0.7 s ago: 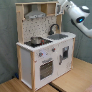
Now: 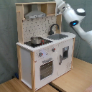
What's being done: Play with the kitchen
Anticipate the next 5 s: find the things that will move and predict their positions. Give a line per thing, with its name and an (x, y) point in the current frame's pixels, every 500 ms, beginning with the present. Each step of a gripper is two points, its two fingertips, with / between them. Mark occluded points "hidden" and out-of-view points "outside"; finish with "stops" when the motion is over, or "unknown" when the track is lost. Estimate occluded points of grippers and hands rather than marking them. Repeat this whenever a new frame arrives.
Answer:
gripper: outside outside/(60, 1) outside/(58, 1) outside/(56, 1) outside/(55, 2) outside/(53, 5) (52, 1)/(52, 9) (53, 3)/(52, 10) (53, 7)/(53, 7) (53, 8)/(53, 8) (52, 11)/(52, 11)

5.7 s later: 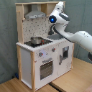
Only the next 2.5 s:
white toy microwave door: (63, 9) (65, 9) (67, 9) (68, 9) stops
gripper: (59, 10)/(59, 10) (64, 10)/(64, 10) (68, 10)/(68, 10) (70, 11)/(70, 11) (72, 11)/(72, 11) (73, 9)/(72, 13)

